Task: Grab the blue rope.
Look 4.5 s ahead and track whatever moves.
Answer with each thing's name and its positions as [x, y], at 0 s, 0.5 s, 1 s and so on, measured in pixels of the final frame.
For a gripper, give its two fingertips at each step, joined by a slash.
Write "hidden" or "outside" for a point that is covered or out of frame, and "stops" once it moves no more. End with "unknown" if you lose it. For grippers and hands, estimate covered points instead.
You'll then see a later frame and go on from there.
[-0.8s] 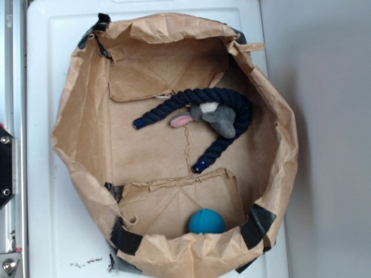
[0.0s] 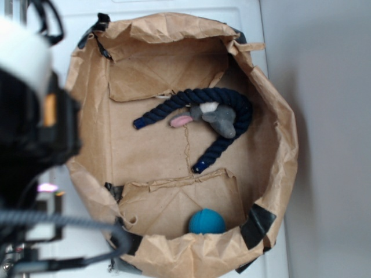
teal ball: [207, 226] [207, 226] [207, 226] [207, 226] [207, 226] [207, 226] [207, 226] [207, 226] [206, 223] [204, 217]
black robot gripper: [38, 130]/[38, 174] [90, 78]/[85, 118] [93, 76]/[88, 117] [107, 80]/[102, 120] [145, 98]/[148, 136] [152, 102]/[158, 137] [133, 95]/[142, 127] [134, 96]/[144, 127] [145, 106]/[152, 133] [149, 112]/[153, 131]

